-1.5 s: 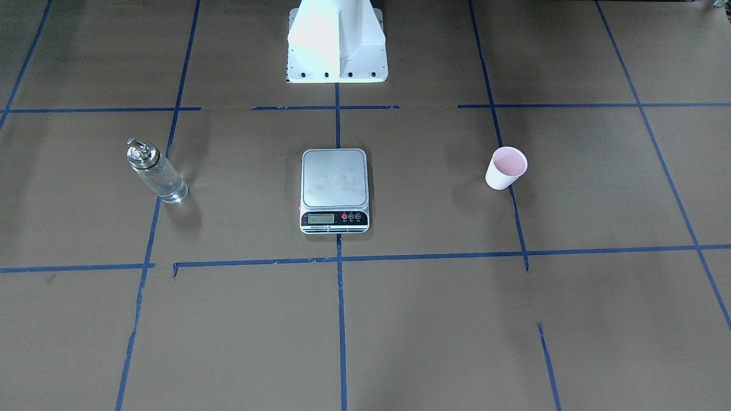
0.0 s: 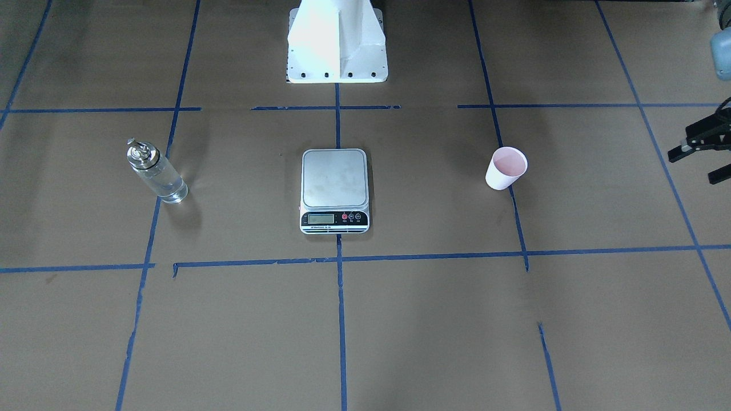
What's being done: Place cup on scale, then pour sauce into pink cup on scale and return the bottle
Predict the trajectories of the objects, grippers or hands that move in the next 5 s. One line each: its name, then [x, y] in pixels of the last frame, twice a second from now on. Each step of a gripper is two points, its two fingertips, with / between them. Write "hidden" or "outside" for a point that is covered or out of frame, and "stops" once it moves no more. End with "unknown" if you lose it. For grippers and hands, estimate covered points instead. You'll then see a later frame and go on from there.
pink cup: [506, 168] [506, 168] [506, 168] [506, 168] [506, 168] [506, 168] [461, 161] [417, 155] [372, 149] [349, 155] [327, 161]
robot's left gripper: [711, 181]/[673, 161] [660, 176]/[618, 162] [589, 168]/[552, 165] [554, 165]/[520, 167] [543, 166]/[509, 168] [535, 164]/[505, 166] [519, 164]/[518, 164] [486, 153]/[485, 153] [387, 143]/[385, 144] [342, 151]/[341, 151] [341, 156]/[340, 157]

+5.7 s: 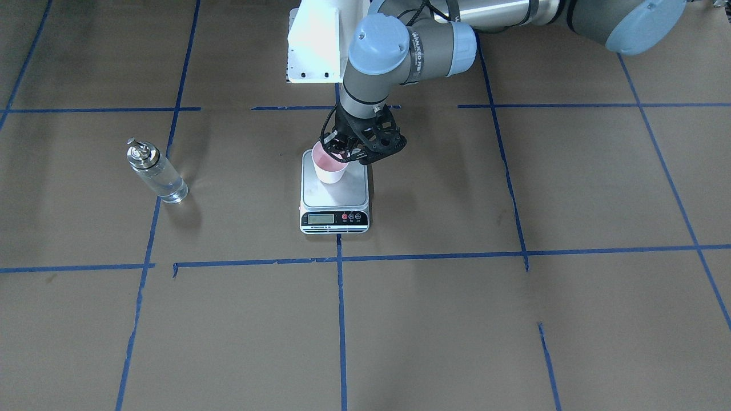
robot's left gripper: [343, 156]/[342, 157] [346, 157]/[345, 158] [354, 152]/[336, 159] [362, 138]/[323, 149] [379, 135]/[339, 145] [421, 147]/[378, 154] [490, 151]/[443, 151] [619, 159]/[566, 152] outside/[713, 168] outside outside
robot's right gripper: outside outside outside outside outside [1, 77]/outside [79, 68]/[31, 68] [135, 86]/[89, 84] [165, 101]/[119, 100] [176, 125]/[131, 124] [170, 147]/[125, 146]

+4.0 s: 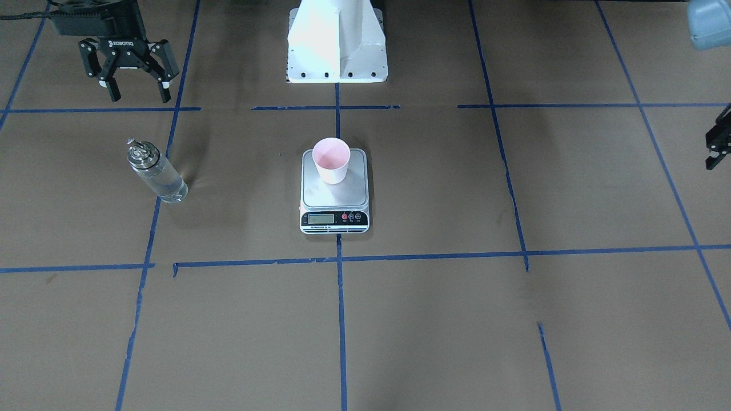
robot's left gripper: outside/[716, 168] outside outside outside outside outside outside outside outside stops
robot's right gripper: [166, 102]/[120, 100] [176, 127]/[131, 126] [170, 148]/[125, 147] [170, 160]/[126, 160] [176, 160]/[134, 160] [183, 163]/[140, 163] [188, 167]/[146, 167] [186, 170]/[143, 170] [179, 174]/[136, 173] [185, 180]/[142, 179] [185, 183]/[142, 182]

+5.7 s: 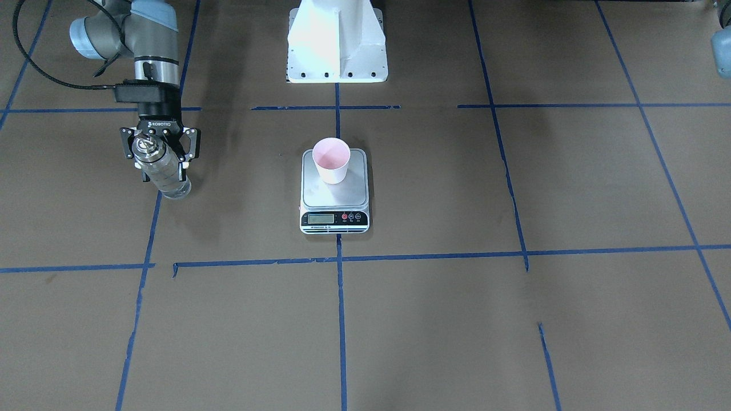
clear bottle with metal spout: [162, 166] [174, 158] [185, 150] [199, 148] [216, 151] [233, 154] [242, 159] stops
robot's right gripper: [182, 178]/[150, 179] [196, 166]/[160, 169] [208, 166]/[171, 170] [218, 171]/[182, 172] [243, 167]/[212, 166] [245, 173]/[219, 166] [251, 180]/[233, 170] [246, 178]/[237, 167] [242, 177]/[239, 164] [239, 175]/[240, 162] [237, 173]/[241, 158]

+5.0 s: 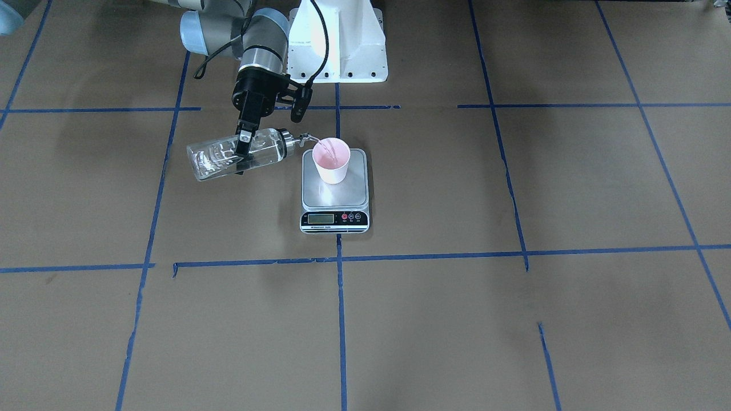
clear bottle with metal spout: [242, 154] [246, 154] [251, 153] [260, 150] [237, 154] [212, 160] [185, 170] [166, 179] [154, 185] [142, 191] [140, 191]
robot's right gripper: [237, 173]/[241, 159] [245, 173]/[242, 159] [257, 174]/[244, 162] [274, 166]/[249, 158] [261, 169]/[229, 168] [228, 179]/[192, 181] [204, 188]/[170, 190] [188, 193]/[156, 194] [170, 200]/[139, 201] [162, 206]/[131, 205] [157, 206]/[125, 205]

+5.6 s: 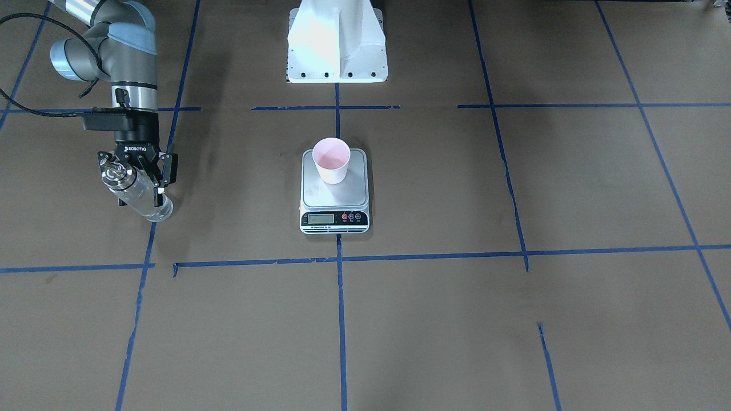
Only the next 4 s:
robot's right gripper: [157, 206]/[127, 205] [159, 205]/[129, 205] [159, 207]/[128, 206] [162, 205]/[129, 204] [167, 200]/[125, 199] [170, 190]/[127, 188] [168, 168]/[124, 165] [141, 130]/[93, 128] [99, 113]/[45, 117]

